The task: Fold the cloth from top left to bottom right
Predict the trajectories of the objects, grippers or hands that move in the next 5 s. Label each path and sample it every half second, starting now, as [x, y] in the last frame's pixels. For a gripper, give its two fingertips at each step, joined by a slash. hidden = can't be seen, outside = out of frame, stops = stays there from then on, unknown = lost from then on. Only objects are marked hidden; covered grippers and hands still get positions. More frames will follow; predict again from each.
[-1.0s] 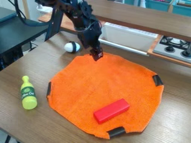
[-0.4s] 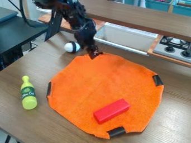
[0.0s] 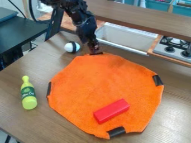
orange cloth: [105, 93] [105, 93] [105, 93] [105, 93] [105, 93] [105, 93] [105, 92] [105, 92] [106, 95] [106, 99] [107, 103]
black robot gripper: [94, 53]/[91, 49] [94, 53]/[91, 49] [93, 54]/[91, 49] [93, 56]/[91, 51] [94, 58]/[92, 53] [95, 58]/[93, 55] [97, 56]/[96, 54] [100, 57]/[98, 55] [103, 67]/[101, 65] [104, 80]/[103, 78] [112, 96]/[110, 93]

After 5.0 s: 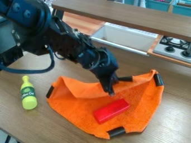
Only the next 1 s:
orange cloth: [107, 103] [109, 105] [111, 106]
black robot gripper: [112, 96]/[110, 93] [116, 108]/[115, 105] [119, 120]/[120, 118]

